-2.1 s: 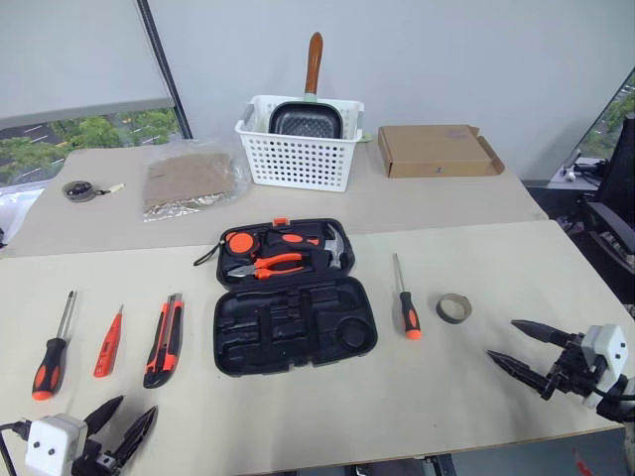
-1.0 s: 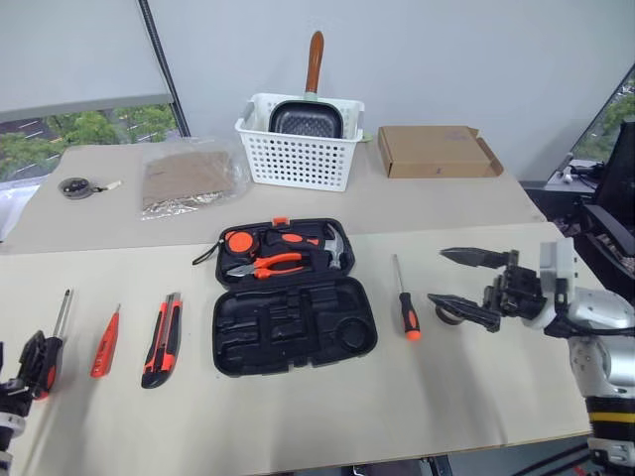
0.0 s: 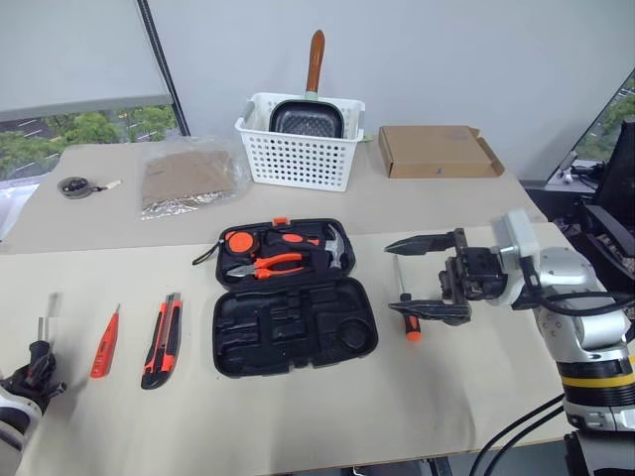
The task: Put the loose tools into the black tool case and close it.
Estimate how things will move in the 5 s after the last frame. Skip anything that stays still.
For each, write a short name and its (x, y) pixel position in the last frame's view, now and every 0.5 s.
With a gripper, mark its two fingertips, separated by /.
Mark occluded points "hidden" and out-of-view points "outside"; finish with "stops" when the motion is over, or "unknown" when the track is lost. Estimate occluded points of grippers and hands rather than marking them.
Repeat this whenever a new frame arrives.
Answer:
black and orange screwdriver: (38, 363) (86, 293) (258, 283) (275, 294) stops
red voltage tester pen: (106, 345) (111, 340) (111, 341) hidden hidden hidden (116, 339) (114, 339) (118, 336) hidden hidden
left gripper: (32, 363)/(49, 355) (82, 296)/(100, 293) (254, 279)/(260, 288) (262, 291)/(264, 301) (267, 270)/(266, 287) (271, 249)/(268, 271) (286, 279)/(288, 285) (292, 268)/(295, 273) (293, 286)/(297, 292) (292, 281)/(299, 290) (287, 283)/(294, 317)
right gripper: (384, 249)/(388, 305) (397, 247)/(396, 300) (434, 257)/(422, 302) (457, 268)/(438, 312) (460, 270)/(441, 314) (461, 269)/(442, 314) (459, 269)/(441, 313) (458, 271)/(440, 315) (458, 269)/(439, 313) (444, 278)/(421, 316) (425, 291)/(397, 314)

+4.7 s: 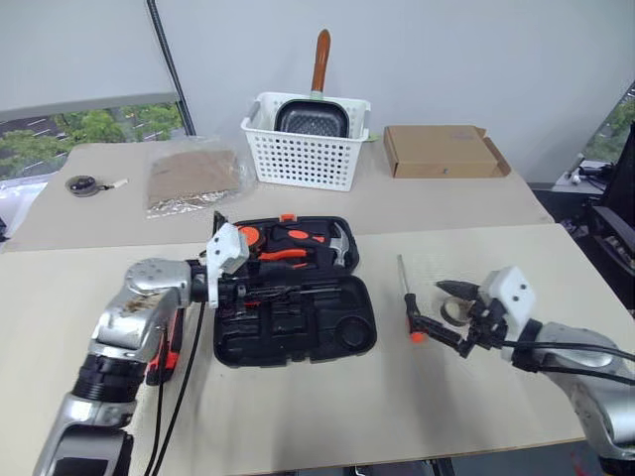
black and orange flathead screwdriver: (411, 304) (408, 304) (403, 306) (398, 307) (393, 307) (417, 265) (332, 258) (310, 289) (308, 298) stops
left gripper: (290, 279)/(300, 290) (285, 286)/(291, 335) (284, 286)/(290, 335) (284, 286)/(289, 335) (284, 287)/(289, 336) (279, 276)/(288, 323) (216, 283)/(236, 324) (209, 295)/(231, 339) (208, 295)/(230, 338) (207, 296)/(229, 340) (203, 303)/(226, 345)
right gripper: (436, 284)/(410, 317) (418, 296)/(388, 311) (410, 295)/(386, 308) (403, 295)/(385, 305) (395, 294)/(383, 302) (417, 254)/(408, 261) (335, 255)/(333, 265) (312, 284)/(310, 293) (311, 284)/(315, 305) (302, 284)/(305, 297) (300, 289)/(300, 295)

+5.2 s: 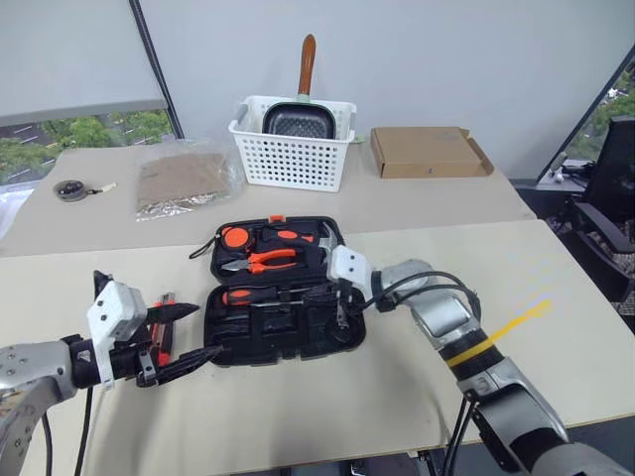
red voltage tester pen: (100, 347) (99, 346) (104, 343) (108, 297) (254, 296) (252, 311) (257, 314) stops
left gripper: (199, 306)/(223, 348) (83, 302)/(134, 306) (79, 345)/(129, 337) (101, 303)/(118, 301) (245, 289)/(252, 306) (249, 305)/(252, 318) (251, 306)/(254, 323) (251, 289)/(256, 321) (257, 268)/(266, 295) (260, 287)/(265, 302) (265, 301)/(266, 307)
right gripper: (303, 293)/(303, 298) (322, 246)/(319, 283) (342, 250)/(347, 298) (346, 242)/(349, 291) (369, 252)/(367, 298) (371, 253)/(367, 302) (373, 255)/(367, 304) (373, 257)/(368, 306) (371, 259)/(367, 309) stops

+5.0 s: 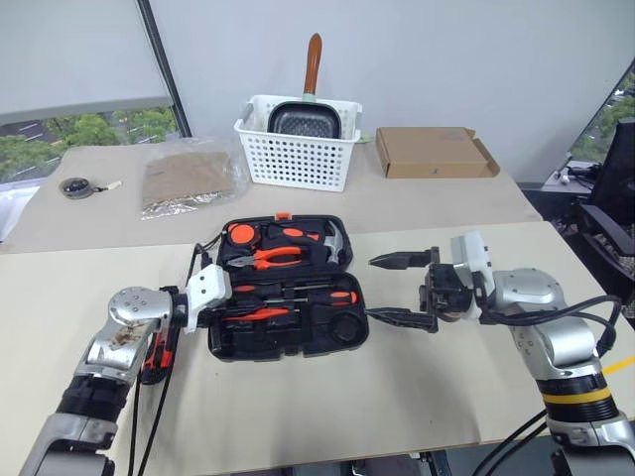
orange and black utility knife: (162, 339) (164, 337) (166, 335) (201, 320) (236, 305) (265, 330) (267, 334) (270, 336) stops
left gripper: (265, 301)/(266, 307) (182, 325)/(210, 328) (141, 343)/(189, 339) (182, 321)/(216, 329) (224, 299)/(244, 318) (251, 318)/(255, 345) (255, 323)/(255, 350) (260, 322)/(260, 354) (297, 294)/(303, 342) (289, 319)/(293, 325) (292, 329)/(293, 335)
right gripper: (368, 262)/(363, 311) (354, 261)/(355, 311) (341, 259)/(348, 309) (349, 263)/(355, 313) (356, 267)/(361, 317) (373, 273)/(373, 323) stops

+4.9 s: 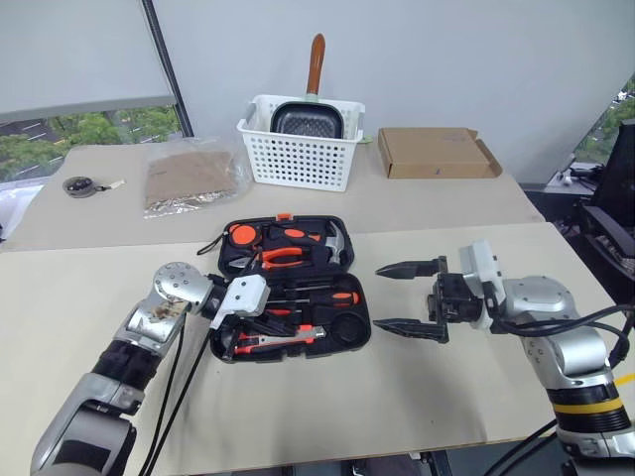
roll of black tape: hidden hidden (451, 308) (453, 308) (452, 306) (455, 300) (440, 300) (395, 311) (358, 320) (350, 327) (347, 327)
left gripper: (293, 329)/(294, 335) (289, 330)/(290, 336) (301, 296)/(301, 318) (297, 305)/(295, 351) (298, 307)/(296, 360) (304, 300)/(303, 354) (298, 297)/(300, 350) (275, 300)/(282, 351) (257, 301)/(269, 350) (260, 296)/(273, 347) (226, 261)/(251, 284)
right gripper: (375, 273)/(373, 322) (376, 274)/(373, 323) (432, 285)/(420, 325) (441, 300)/(434, 318) (443, 306)/(438, 315) (452, 303)/(443, 316) (436, 306)/(427, 320) (394, 318)/(387, 332) (361, 326)/(355, 341) (346, 310)/(353, 349) (343, 238)/(333, 268)

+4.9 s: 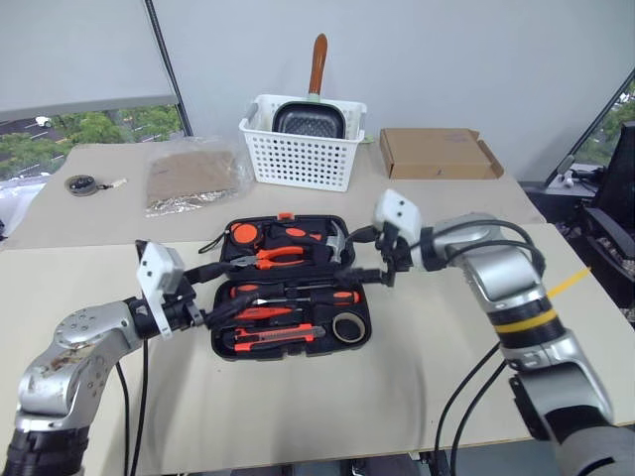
red voltage tester pen: (259, 313) (250, 317) (251, 321) (257, 323) (261, 324) (263, 324) (264, 323) (268, 323) stops
orange and black utility knife: (274, 336) (265, 340) (268, 346) (275, 346) (281, 345) (284, 344) (285, 343) (289, 342) stops
roll of black tape: (348, 327) (340, 328) (342, 328) (348, 324) (353, 318) (356, 318) (357, 317) (361, 316) stops
left gripper: (234, 266)/(259, 294) (192, 241)/(217, 245) (195, 247)/(214, 247) (201, 250)/(213, 252) (206, 251)/(211, 256) (197, 248)/(202, 252) (202, 267)/(207, 270) (205, 264)/(209, 267) (226, 261)/(231, 264) (226, 258)/(230, 262) (215, 257)/(219, 261)
right gripper: (346, 238)/(333, 275) (329, 238)/(331, 243) (334, 241)/(336, 247) (333, 238)/(335, 243) (331, 232)/(333, 238) (334, 232)/(336, 238) (336, 231)/(338, 237) (339, 230)/(341, 236) stops

